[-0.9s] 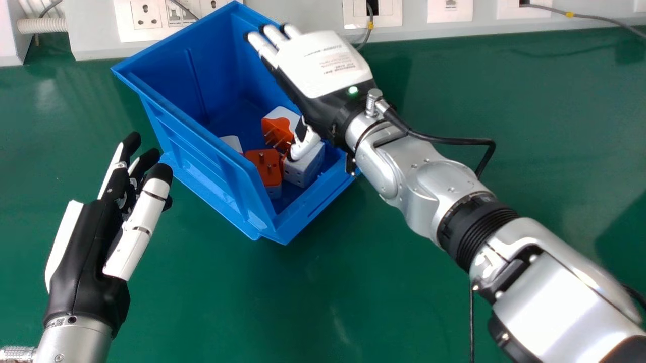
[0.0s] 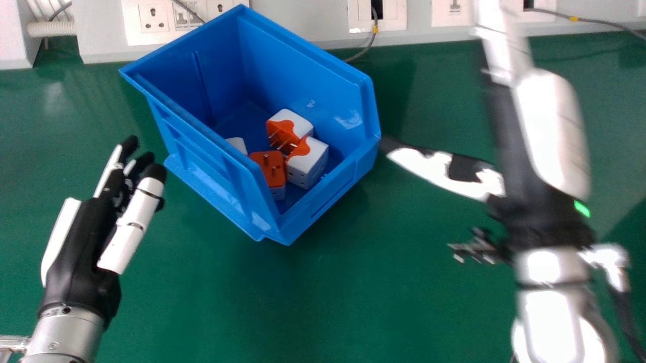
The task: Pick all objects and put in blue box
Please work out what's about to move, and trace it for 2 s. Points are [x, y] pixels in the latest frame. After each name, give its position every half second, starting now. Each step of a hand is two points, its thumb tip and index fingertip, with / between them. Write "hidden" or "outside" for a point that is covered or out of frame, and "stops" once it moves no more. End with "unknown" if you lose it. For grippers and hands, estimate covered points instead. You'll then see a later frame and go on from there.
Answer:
left robot hand: [157, 170]/[132, 141] [156, 173]/[132, 142] [149, 178]/[127, 146] [140, 186]/[120, 152] [133, 191]/[116, 157]
right robot hand: [385, 143]/[484, 0] [495, 164]/[555, 91] [545, 186]/[561, 148] [556, 202]/[545, 171] [570, 208]/[559, 176]

